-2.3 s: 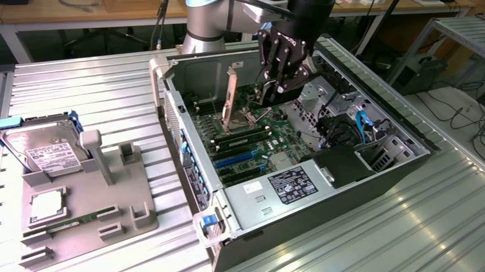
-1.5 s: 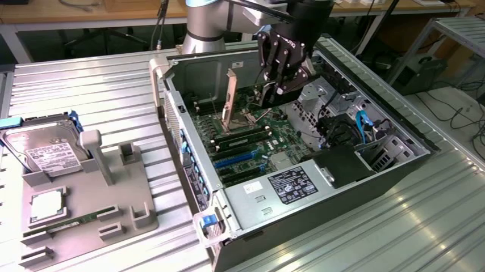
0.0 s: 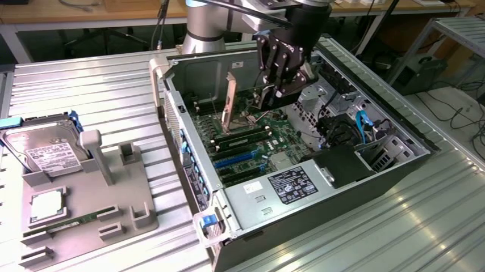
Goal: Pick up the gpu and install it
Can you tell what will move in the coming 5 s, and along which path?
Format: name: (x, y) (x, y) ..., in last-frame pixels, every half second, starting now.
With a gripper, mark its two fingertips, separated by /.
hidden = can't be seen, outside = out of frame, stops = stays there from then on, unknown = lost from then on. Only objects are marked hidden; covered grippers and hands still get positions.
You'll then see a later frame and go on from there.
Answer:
graphics card with metal bracket: (260, 101) (259, 102) (258, 105) (257, 110) (256, 113) (254, 117) (253, 121) (251, 122) (250, 124) (248, 126) (247, 128)
gripper: (268, 97)/(273, 103) (268, 98)/(273, 104) (267, 101)/(272, 107) (265, 105)/(270, 111) (264, 111)/(269, 117) (262, 116)/(267, 122) (261, 118)/(266, 124) (261, 120)/(266, 126) (260, 122)/(265, 128) (259, 124)/(263, 130) (257, 125)/(261, 131)

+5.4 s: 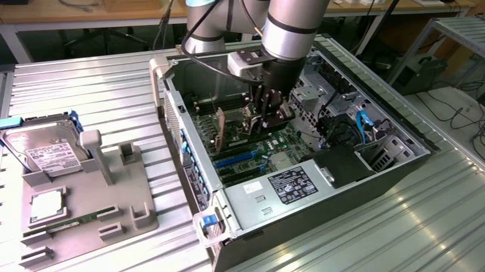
graphics card with metal bracket: (247, 128) (244, 131) (241, 133) (239, 136) (237, 138) (237, 139) (236, 141) (235, 142) (234, 143) stops
gripper: (258, 125)/(262, 131) (254, 129)/(258, 135) (252, 131)/(255, 137) (249, 134)/(253, 140) (247, 136)/(251, 142) (246, 136)/(249, 143) (246, 138)/(249, 144) (245, 141)/(248, 147) (244, 142)/(247, 148) stops

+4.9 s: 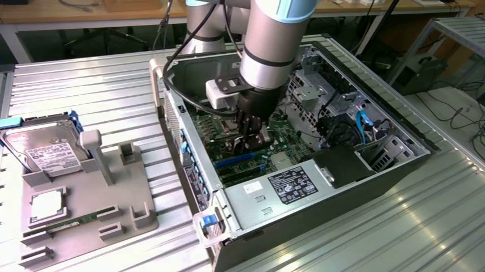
gripper: (242, 144)/(245, 151) (240, 145)/(243, 151) (238, 146)/(241, 153) (237, 148)/(241, 154) (237, 149)/(240, 155) (236, 150)/(240, 156) stops

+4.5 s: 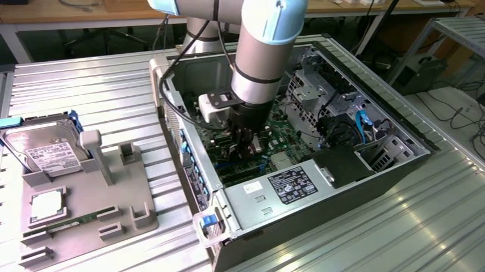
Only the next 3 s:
gripper: (235, 153)/(239, 159) (235, 150)/(240, 159) (237, 144)/(242, 153) (239, 137)/(244, 146) (240, 135)/(245, 144) (242, 138)/(243, 140) (242, 139)/(242, 139)

